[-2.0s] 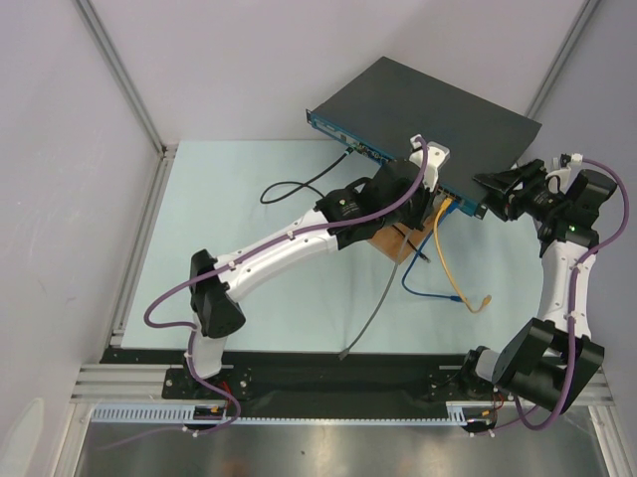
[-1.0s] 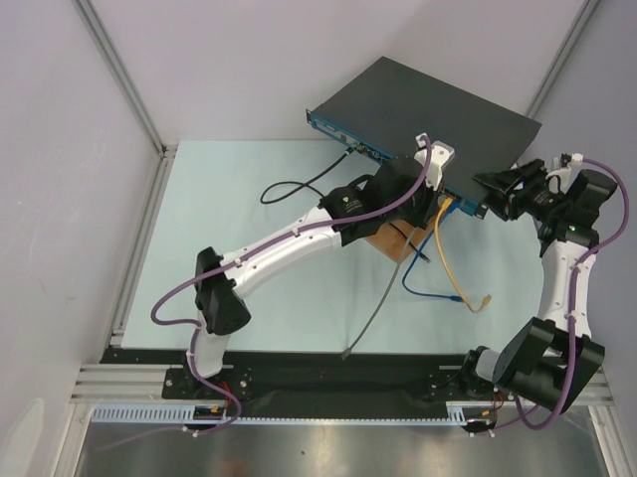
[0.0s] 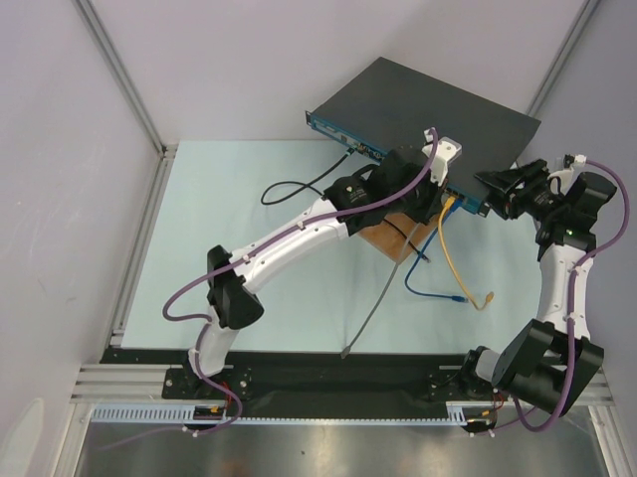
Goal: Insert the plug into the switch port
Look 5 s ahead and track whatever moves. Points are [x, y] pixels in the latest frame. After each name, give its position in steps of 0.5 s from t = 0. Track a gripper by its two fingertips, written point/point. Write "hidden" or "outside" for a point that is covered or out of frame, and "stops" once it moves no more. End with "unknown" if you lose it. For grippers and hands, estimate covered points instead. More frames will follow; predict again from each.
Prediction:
black network cable: [372, 225] [372, 225] [372, 225] [372, 225] [372, 225] [375, 227] [376, 227] [351, 215] [338, 207] [333, 183] [328, 172]
robot's left gripper: [440, 207]/[440, 207] [432, 205]/[437, 209] [354, 208]/[372, 239] [277, 242]/[294, 260] [297, 246]/[306, 256] [300, 246]/[308, 253] [297, 242]/[298, 242] [274, 225]/[275, 226] [271, 234]/[272, 235] [266, 217]/[267, 217] [268, 212]/[269, 212]
robot's right gripper: [477, 175]/[478, 189] [477, 176]/[478, 190] [479, 174]/[481, 192] [491, 163]/[501, 183] [497, 158]/[514, 175] [498, 160]/[515, 177] [502, 154]/[520, 169] [477, 156]/[499, 157] [403, 201]/[416, 185] [376, 231]/[387, 216] [370, 222]/[382, 210]

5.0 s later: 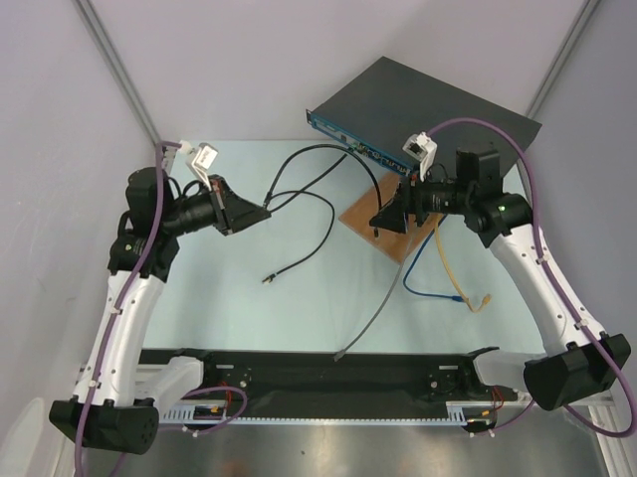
black network cable: [327, 171] [334, 169] [334, 166] [326, 170] [329, 174] [327, 183] [314, 202] [311, 242] [305, 257] [298, 281] [304, 300]
yellow network cable: [453, 266] [453, 266] [453, 266] [453, 266] [453, 266] [453, 266] [448, 269] [419, 283] [451, 266] [440, 270] [444, 270]
robot's left gripper: [268, 212]/[269, 212] [268, 211]/[269, 211] [268, 204]/[268, 205] [238, 181]/[259, 198] [263, 179]/[278, 225] [222, 212]/[248, 241] [312, 249]/[308, 283] [351, 291]/[339, 303] [362, 301]/[354, 306] [357, 300]/[357, 300] [344, 249]/[344, 249]
robot's right gripper: [370, 221]/[382, 209] [388, 202]/[402, 192] [379, 198]/[379, 198] [365, 201]/[365, 201] [361, 215]/[361, 215] [386, 181]/[386, 181] [354, 222]/[354, 222] [338, 258]/[338, 258] [333, 264]/[333, 264] [342, 213]/[342, 219] [390, 186]/[395, 187]

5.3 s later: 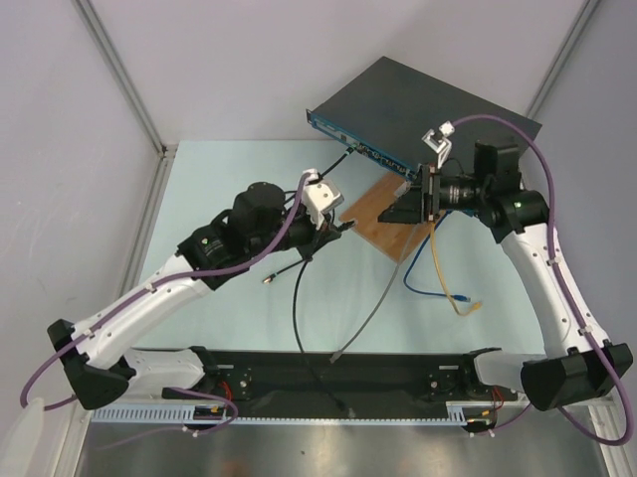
black network cable: [309, 313] [315, 317] [320, 316] [318, 305] [314, 300] [314, 299] [312, 298] [317, 301] [312, 296] [339, 297] [374, 299]
robot's left gripper: [339, 233]/[339, 233] [347, 237]/[347, 237] [350, 234]/[350, 234] [342, 217]/[352, 233] [342, 211]/[349, 226] [344, 208]/[350, 219] [347, 215]/[350, 220] [347, 213]/[350, 220] [349, 216]/[349, 216] [370, 213]/[370, 213] [400, 218]/[400, 218]
robot's right gripper: [380, 216]/[387, 215] [365, 218]/[370, 220] [360, 222]/[360, 222] [359, 213]/[359, 213] [363, 201]/[363, 201] [362, 202]/[362, 202] [362, 203]/[362, 203] [361, 203]/[361, 203] [362, 203]/[362, 203] [415, 139]/[413, 155] [512, 151]/[520, 172]

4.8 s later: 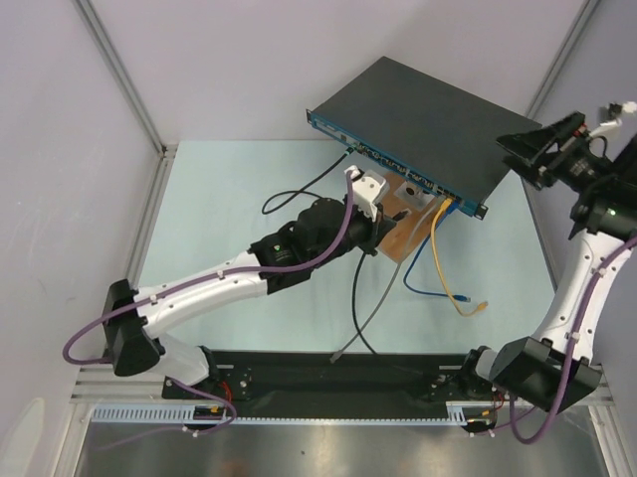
black network cable: [367, 301] [387, 294] [398, 290] [398, 290] [400, 289] stops
robot's left gripper: [394, 222]/[394, 222] [411, 210]/[411, 210] [418, 206]/[418, 206] [419, 210]/[419, 210] [421, 209]/[421, 209] [423, 205]/[423, 205] stops
robot's right gripper: [499, 138]/[505, 157] [499, 175]/[503, 200] [473, 178]/[476, 198] [471, 181]/[472, 196] stops

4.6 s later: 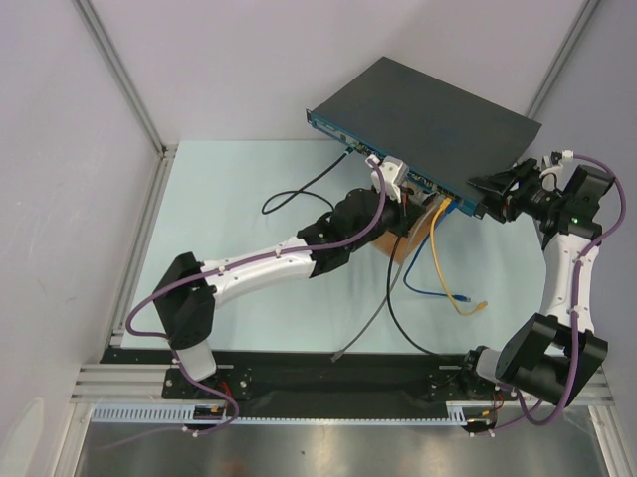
black network cable: [401, 289] [404, 288] [406, 286] [408, 285] [409, 285] [407, 285] [407, 286] [406, 286] [406, 286] [407, 287] [421, 288]
robot's left gripper: [423, 207]/[423, 207] [425, 205]/[425, 205] [430, 202]/[430, 202] [433, 201]/[433, 201] [435, 201]/[435, 201] [432, 201]/[435, 203] [430, 204]/[435, 206] [432, 206]/[432, 206] [428, 203]/[434, 206] [375, 204]/[405, 223] [284, 182]/[318, 191]
robot's right gripper: [469, 181]/[471, 196] [469, 181]/[471, 196] [469, 181]/[471, 196] [470, 179]/[472, 194] [471, 179]/[474, 193] [470, 181]/[473, 195] [470, 182]/[472, 196] [469, 183]/[472, 197] [469, 183]/[472, 197] [474, 181]/[477, 197] [513, 169]/[527, 184]

